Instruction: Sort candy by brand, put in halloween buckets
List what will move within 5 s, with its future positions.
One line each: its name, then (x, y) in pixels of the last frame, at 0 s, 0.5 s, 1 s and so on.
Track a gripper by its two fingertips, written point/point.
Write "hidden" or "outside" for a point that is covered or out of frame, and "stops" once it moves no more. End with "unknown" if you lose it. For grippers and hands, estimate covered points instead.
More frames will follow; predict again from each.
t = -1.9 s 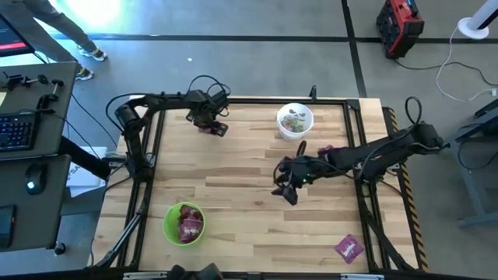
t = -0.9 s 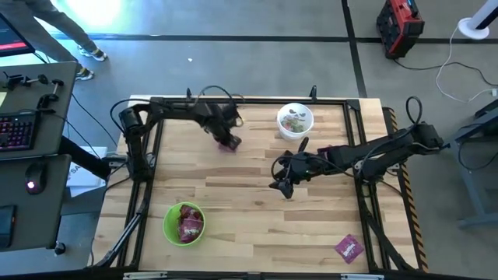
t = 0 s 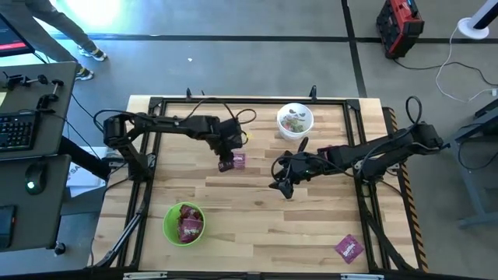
robot's left gripper: (232, 159)/(233, 162) (234, 151)/(230, 163) (235, 154)/(232, 167) (236, 159)/(236, 163) (237, 151)/(237, 151) (237, 155)/(237, 155) (242, 158)/(242, 164) (243, 152)/(243, 165) (244, 150)/(243, 164) (243, 153)/(243, 167) (243, 156)/(243, 159)

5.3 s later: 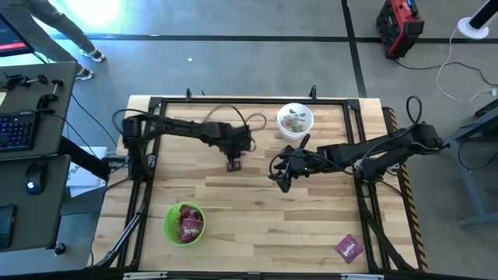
purple candy packet: (238, 152) (222, 170) (187, 226) stops
purple candy packet: hidden hidden hidden (328, 154) (328, 154) (328, 154) (327, 155) hidden (240, 177) stops
robot's left gripper: (238, 155)/(238, 155) (225, 173)/(225, 173) (179, 224)/(179, 226) (184, 220)/(184, 230) (220, 195)/(223, 207) (245, 146)/(245, 146) (267, 160)/(267, 160) (248, 141)/(248, 141) (239, 136)/(239, 136) (233, 146)/(233, 146) (233, 168)/(233, 168)
robot's right gripper: (269, 177)/(274, 168) (269, 169)/(274, 160) (268, 178)/(272, 168) (266, 202)/(268, 194) (275, 190)/(281, 184) (323, 151)/(323, 151) (327, 152)/(327, 152) (303, 163)/(303, 163) (261, 171)/(261, 171) (239, 164)/(239, 164) (277, 167)/(277, 167)

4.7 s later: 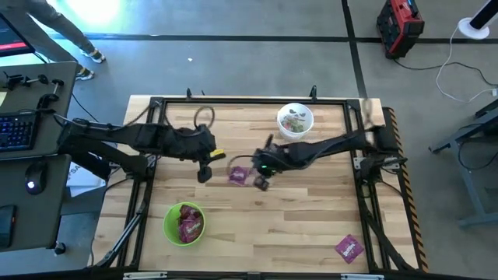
purple candy packet: (239, 176) (239, 176) (238, 177) (237, 179) (237, 180) hidden hidden hidden (187, 221) stops
robot's left gripper: (226, 155)/(226, 155) (235, 176)/(235, 179) (239, 169)/(237, 183) (242, 168)/(239, 182) (237, 172)/(237, 182) (230, 170)/(230, 170) (190, 216)/(190, 216) (183, 223)/(183, 230) (196, 191)/(197, 205) (218, 149)/(224, 161) (224, 142)/(231, 153)
robot's right gripper: (256, 168)/(256, 168) (282, 167)/(282, 167) (285, 169)/(285, 169) (289, 169)/(289, 169) (290, 169)/(290, 169) (291, 169)/(291, 169) (290, 167)/(290, 167) (282, 166)/(282, 166) (281, 198)/(281, 198) (334, 257)/(334, 257) (349, 254)/(349, 254)

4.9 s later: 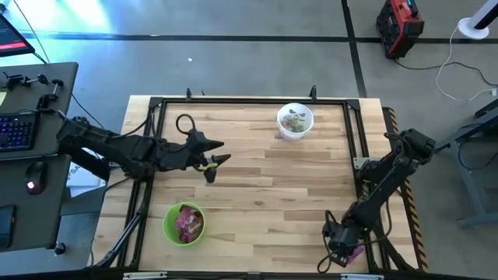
purple candy packet: (349, 249) (349, 249) (339, 244) (308, 223) (287, 199) (285, 194) (285, 196) (270, 194) (251, 190) (233, 187) (229, 186)
robot's left gripper: (224, 144)/(231, 155) (225, 143)/(231, 153) (225, 142)/(231, 153) (225, 142)/(231, 153) (225, 142)/(231, 153) (225, 142)/(232, 153) (225, 142)/(231, 153) (226, 143)/(233, 154) (227, 182)/(230, 194) (211, 189)/(215, 201) (215, 179)/(220, 190)
robot's right gripper: (345, 255)/(345, 255) (352, 250)/(352, 250) (341, 240)/(341, 240) (309, 223)/(309, 223) (281, 180)/(281, 180) (273, 160)/(273, 160) (287, 199)/(287, 199) (288, 196)/(288, 196) (259, 192)/(259, 192) (236, 186)/(236, 186) (267, 174)/(267, 174)

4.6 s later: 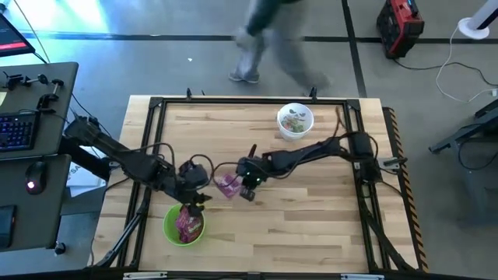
purple candy packet: (229, 186) (229, 186) (229, 186) (229, 186) (229, 187) (229, 187) (230, 188) (230, 187) (232, 184) (212, 197) (192, 214)
robot's left gripper: (209, 185)/(212, 198) (219, 178)/(225, 187) (221, 178)/(228, 186) (224, 176)/(233, 185) (231, 173)/(240, 183) (222, 172)/(230, 184) (223, 176)/(232, 188) (221, 179)/(229, 191) (227, 184)/(227, 185) (221, 181)/(221, 181) (175, 219)/(175, 219)
robot's right gripper: (241, 184)/(241, 184) (276, 176)/(276, 176) (288, 188)/(288, 188) (286, 186)/(286, 186) (286, 186)/(286, 186) (286, 186)/(286, 186) (286, 181)/(286, 181) (286, 181)/(286, 181) (286, 181)/(286, 181) (287, 178)/(287, 178) (289, 177)/(289, 177)

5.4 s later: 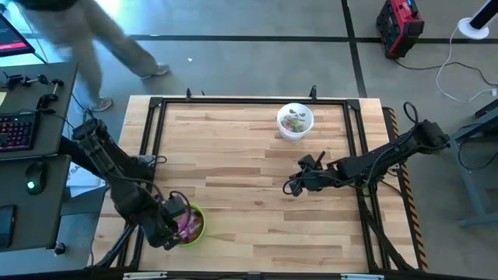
robot's left gripper: (175, 224)/(177, 230) (196, 181)/(201, 192) (217, 141)/(217, 142) (207, 144)/(207, 144) (204, 149)/(204, 149) (204, 149)/(204, 149) (204, 149)/(204, 149) (204, 150)/(204, 150) (203, 149)/(203, 149) (190, 141)/(190, 141) (188, 139)/(188, 139)
robot's right gripper: (290, 177)/(290, 177) (289, 180)/(289, 180) (278, 177)/(278, 177) (272, 174)/(272, 174) (275, 178)/(275, 178) (289, 163)/(289, 163) (303, 166)/(303, 166) (303, 158)/(303, 158) (306, 162)/(306, 162) (316, 149)/(316, 149) (314, 151)/(314, 151)

